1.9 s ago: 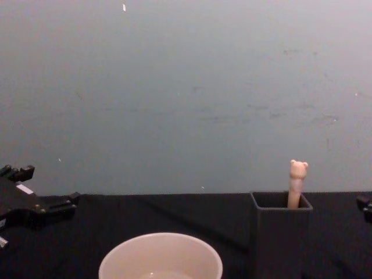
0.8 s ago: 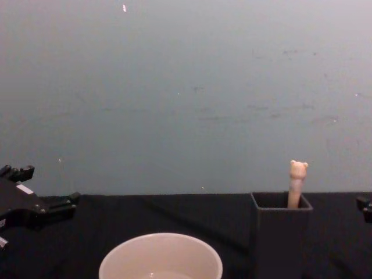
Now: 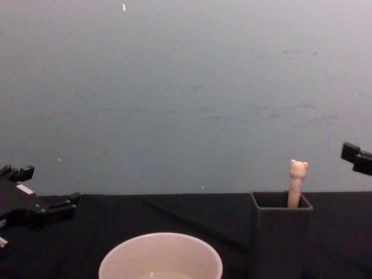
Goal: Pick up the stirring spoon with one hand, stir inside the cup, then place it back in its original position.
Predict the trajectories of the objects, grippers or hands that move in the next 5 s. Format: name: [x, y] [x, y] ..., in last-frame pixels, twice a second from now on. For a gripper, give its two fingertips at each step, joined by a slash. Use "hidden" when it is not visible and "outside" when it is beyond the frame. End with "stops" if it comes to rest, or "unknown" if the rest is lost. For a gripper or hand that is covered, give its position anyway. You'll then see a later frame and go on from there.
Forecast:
metal spoon with bear-shaped beige handle: [291, 224] [291, 224] [291, 224] [291, 224] [291, 224] [291, 224] [291, 224] [291, 223] [292, 222] [294, 221] [294, 197]
robot's right gripper: [347, 150]/outside [311, 182]/[347, 164] [293, 188]/[328, 172] [284, 181]/[318, 168] [278, 181]/[312, 169] [278, 181]/[312, 168] [278, 181]/[312, 168] [284, 178]/[305, 170] [292, 175]/[300, 173] [293, 176]/[300, 173] [292, 153]/[300, 151]

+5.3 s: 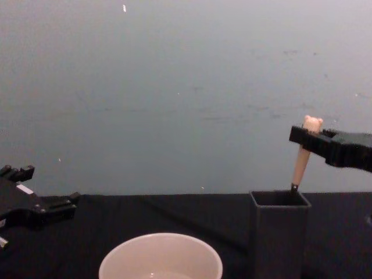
metal spoon with bear-shaped beige handle: [295, 183] [292, 155] [280, 130] [253, 124] [221, 148] [197, 181] [185, 212] [173, 234] [156, 246] [146, 245] [165, 231]
robot's right gripper: [296, 134]/[304, 133] [296, 105]/[303, 105] [290, 74]/[298, 74] [257, 68]/[265, 69] [222, 91]/[229, 91] [192, 125]/[200, 123] [176, 161]/[184, 157] [164, 178]/[172, 174] [143, 197]/[152, 192] [129, 198]/[138, 192] [151, 184]/[159, 179]

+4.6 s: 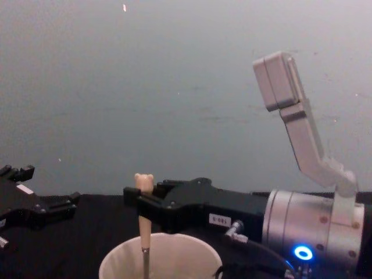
metal spoon with bear-shaped beige handle: [145, 242] [170, 228] [186, 235] [163, 242] [147, 233] [152, 232] [160, 234] [169, 237] [155, 237] [164, 229] [194, 230]
robot's right gripper: [130, 195]/[139, 190] [158, 183]/[167, 178] [178, 184]/[186, 179] [151, 193]/[160, 187] [130, 182]/[139, 177] [149, 176]/[157, 172] [170, 191]/[178, 185] [168, 189]/[176, 183] [141, 191]/[150, 185] [153, 182]/[162, 177] [185, 186]/[193, 180]

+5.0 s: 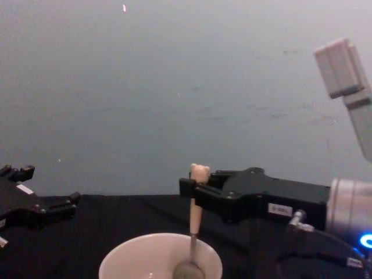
metal spoon with bear-shaped beige handle: [194, 230] [188, 242] [185, 240] [182, 238] [180, 237] [177, 223] [191, 192] [206, 161] [223, 137] [249, 141] [276, 146]
robot's right gripper: [185, 186]/[193, 180] [180, 193]/[187, 187] [147, 198]/[155, 191] [150, 186]/[158, 180] [170, 191]/[178, 185] [169, 173]/[177, 168] [169, 147]/[177, 143] [187, 116]/[195, 113] [228, 81]/[236, 80] [270, 69]/[277, 69] [298, 77]/[305, 76]

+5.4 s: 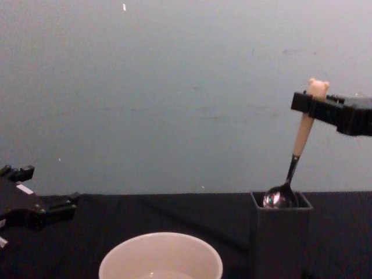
metal spoon with bear-shaped beige handle: [297, 149] [293, 181] [289, 214] [289, 223] [289, 224] stops
robot's right gripper: [298, 101]/[305, 99] [287, 144]/[294, 142] [284, 171]/[291, 168] [284, 181]/[291, 177] [285, 181]/[292, 177] [284, 180]/[291, 176] [278, 181]/[294, 174] [271, 185]/[301, 171] [273, 180]/[305, 166] [303, 122]/[345, 115] [350, 166]/outside

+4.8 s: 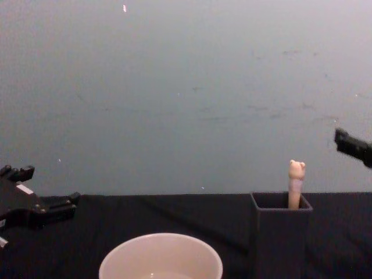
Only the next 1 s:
robot's right gripper: [339, 133]/outside [355, 209]/outside [354, 218]/outside

